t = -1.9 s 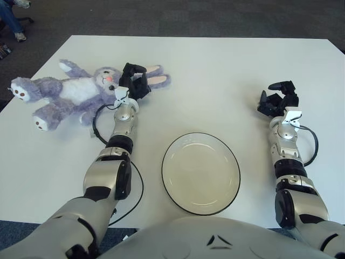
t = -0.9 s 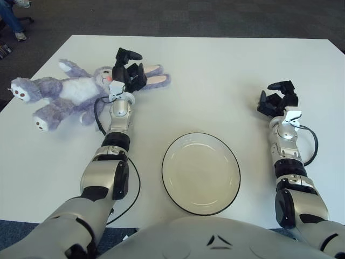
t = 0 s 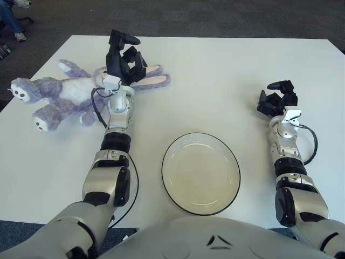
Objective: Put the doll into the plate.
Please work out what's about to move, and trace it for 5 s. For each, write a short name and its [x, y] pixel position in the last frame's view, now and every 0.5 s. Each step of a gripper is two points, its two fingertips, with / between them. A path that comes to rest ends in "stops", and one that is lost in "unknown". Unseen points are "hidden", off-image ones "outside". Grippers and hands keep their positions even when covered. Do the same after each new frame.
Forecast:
left gripper: [139, 52]/[140, 43] [120, 36]/[122, 28] [96, 24]/[94, 18] [88, 24]/[86, 20] [81, 25]/[79, 22] [75, 25]/[72, 22] [68, 24]/[66, 19] [57, 24]/[55, 20] [45, 25]/[41, 24] [47, 28]/[41, 29] [58, 33]/[51, 36]

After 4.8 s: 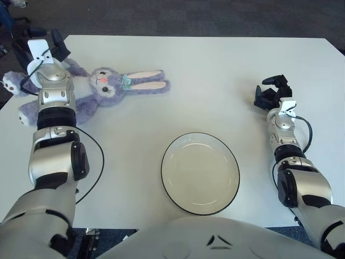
purple plush bunny doll: [82, 91] [81, 92] [79, 94] [81, 95] [82, 96] [91, 92] [101, 88] [116, 82] [133, 80] [148, 82] [159, 83]
left gripper: [54, 30]/[47, 32] [65, 39]/[58, 42] [75, 47]/[70, 51] [78, 51]/[73, 54] [81, 53]/[77, 56] [98, 52]/[94, 54] [119, 49]/[115, 52] [140, 47]/[136, 49] [160, 47]/[156, 49] [177, 48]/[173, 50] [189, 49]/[186, 52]

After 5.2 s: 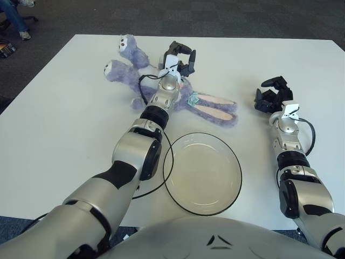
purple plush bunny doll: [164, 84] [166, 84] [167, 85] [166, 86] [163, 89] [163, 89] [162, 91] [161, 92] [160, 94] stops
left gripper: [195, 50]/[191, 52] [197, 49]/[194, 51] [199, 47]/[197, 49] [204, 41]/[202, 43] [206, 29]/[205, 29] [198, 23]/[196, 22] [181, 24]/[179, 24] [163, 25]/[162, 25] [163, 30]/[161, 31] [163, 35]/[161, 37] [167, 38]/[165, 41]

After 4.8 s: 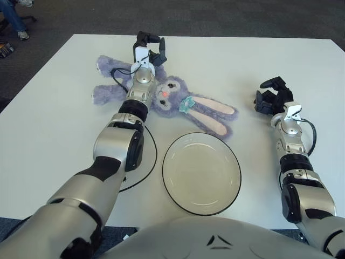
purple plush bunny doll: [158, 96] [161, 96] [164, 96] [166, 95] [166, 94] [166, 94] [166, 94] [165, 95] stops
left gripper: [163, 38]/[161, 40] [173, 39]/[171, 43] [183, 41]/[181, 45] [191, 40]/[189, 44] [195, 37]/[192, 41] [197, 36]/[195, 40] [197, 31]/[195, 33] [187, 17]/[184, 18] [178, 3]/[173, 3] [156, 1]/[152, 0] [132, 2]/[128, 0]

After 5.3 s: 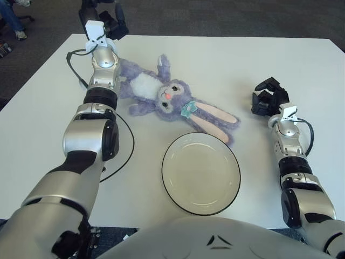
purple plush bunny doll: [164, 96] [164, 96] [165, 96] [165, 96] [166, 96] [168, 95] [171, 94] [175, 93] [182, 93] [188, 92] [196, 93]
left gripper: [118, 2]/[114, 0] [109, 11]/[107, 9] [98, 14]/[96, 13] [89, 21]/[87, 20] [85, 25]/[82, 24] [96, 32]/[93, 33] [107, 40]/[105, 41] [118, 46]/[116, 48] [129, 48]/[127, 50] [139, 50]/[137, 52] [148, 51]/[146, 53]

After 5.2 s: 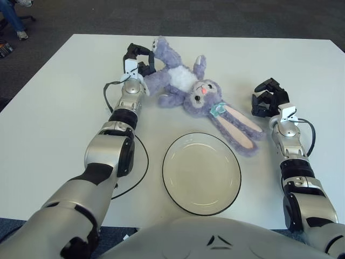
purple plush bunny doll: [199, 93] [204, 94] [209, 94] [211, 94] [213, 95] [214, 96] [215, 96] [216, 96] [217, 96] stops
left gripper: [151, 51]/[150, 53] [157, 53]/[156, 54] [162, 53]/[161, 55] [165, 54]/[164, 56] [167, 56]/[166, 57] [168, 57]/[167, 58] [168, 58]/[167, 59] [169, 58]/[168, 59] [170, 58]/[169, 59] stops
right gripper: [253, 94]/[254, 91] [253, 94]/[254, 91] [254, 95]/[255, 91] [253, 94]/[255, 91] [253, 94]/[254, 90] [248, 93]/[250, 83] [240, 93]/[243, 73] [237, 94]/[236, 72] [233, 95]/[230, 74] [227, 93]/[221, 75] [223, 94]/[216, 79]

